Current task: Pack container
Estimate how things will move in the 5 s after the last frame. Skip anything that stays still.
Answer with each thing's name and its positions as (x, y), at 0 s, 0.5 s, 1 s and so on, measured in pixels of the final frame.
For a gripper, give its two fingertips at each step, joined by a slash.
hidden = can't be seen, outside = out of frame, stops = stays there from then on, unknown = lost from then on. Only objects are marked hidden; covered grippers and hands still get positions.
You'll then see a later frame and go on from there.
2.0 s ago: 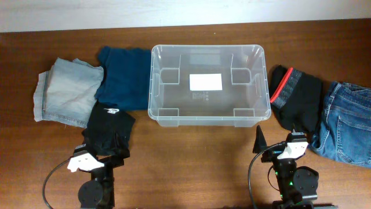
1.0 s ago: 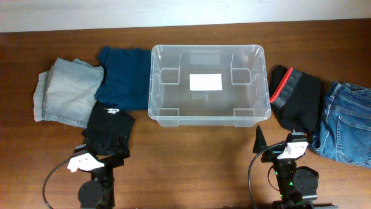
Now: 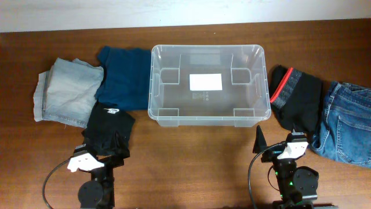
robot's left gripper: (88, 138)/(115, 129) (88, 138)/(115, 129) (88, 138)/(114, 129) (86, 134)/(114, 127) (63, 121)/(100, 113) (47, 77)/(92, 72) (53, 85)/(95, 77) (42, 112)/(71, 87) (34, 108)/(63, 87) (43, 118)/(64, 95) (56, 127)/(72, 106)

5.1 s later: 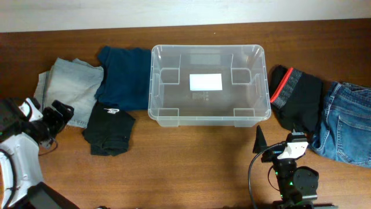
light blue folded jeans: (68, 92) (68, 92) (68, 92) (68, 92) (68, 92) (69, 91) (70, 88) (70, 86) (68, 86) (71, 69) (76, 48)
robot's left gripper: (57, 130)/(72, 109) (64, 133)/(80, 115) (66, 132)/(79, 114) (67, 123)/(77, 106) (65, 119)/(71, 102) (66, 114)/(74, 98) (67, 114)/(72, 102) (69, 109)/(69, 107) (62, 103)/(62, 101) (43, 93)/(43, 92) (43, 72)/(43, 71)

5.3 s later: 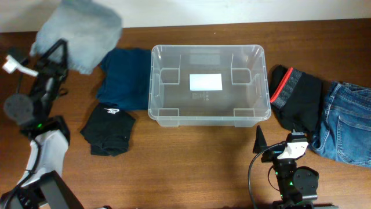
light blue folded jeans: (78, 35) (143, 28) (174, 36) (188, 46) (193, 55) (194, 65) (205, 75) (201, 82) (190, 74) (189, 82) (188, 87)
clear plastic bin: (209, 85) (209, 85) (209, 85) (209, 85) (209, 85) (209, 85) (209, 85) (205, 87) (200, 84) stops
robot's left gripper: (67, 42)/(67, 41) (133, 25)/(134, 24) (173, 37)/(175, 37) (182, 43)/(184, 43) (188, 63)/(190, 62) (188, 76)/(190, 75) (199, 87)/(201, 86) (188, 93)/(190, 91) (182, 82)/(184, 80) (173, 95)/(180, 87) (168, 101)/(186, 81)

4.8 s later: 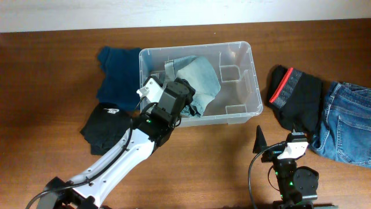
light blue folded jeans: (189, 87) (187, 88) (187, 88) (187, 89) (186, 90) (185, 94) stops
robot's left gripper: (169, 101)/(185, 80) (166, 88)/(187, 72) (180, 72)/(180, 72) (188, 64)/(188, 64) (184, 100)/(184, 100) (183, 111)/(183, 111) (190, 85)/(190, 85) (193, 67)/(193, 67) (196, 73)/(196, 73) (203, 79)/(203, 79) (197, 81)/(197, 81)

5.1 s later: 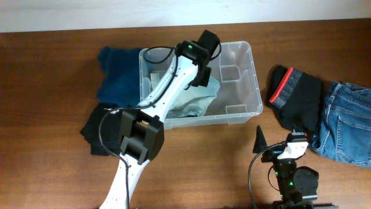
robot's left gripper: (194, 80)/(194, 80) (186, 80)/(186, 80) (181, 82)/(181, 82) (188, 88)/(188, 88) (193, 116)/(193, 116) (195, 120)/(195, 120) (195, 114)/(195, 114) (195, 82)/(195, 82) (189, 88)/(189, 88) (189, 60)/(189, 60) (90, 59)/(117, 50)

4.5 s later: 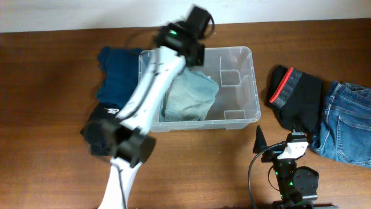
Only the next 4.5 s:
light blue folded jeans: (183, 96) (183, 96) (183, 96) (183, 96) (186, 96) (190, 96) stops
clear plastic bin: (198, 88) (198, 88) (198, 88) (198, 88) (202, 88) (205, 89) stops
robot's left gripper: (189, 60)/(189, 60) (90, 59)/(117, 50) (103, 76)/(129, 69) (107, 84)/(133, 79) (115, 86)/(140, 84) (125, 78)/(148, 77) (113, 65)/(140, 64) (114, 71)/(140, 70) (116, 80)/(140, 79) (126, 80)/(131, 80)

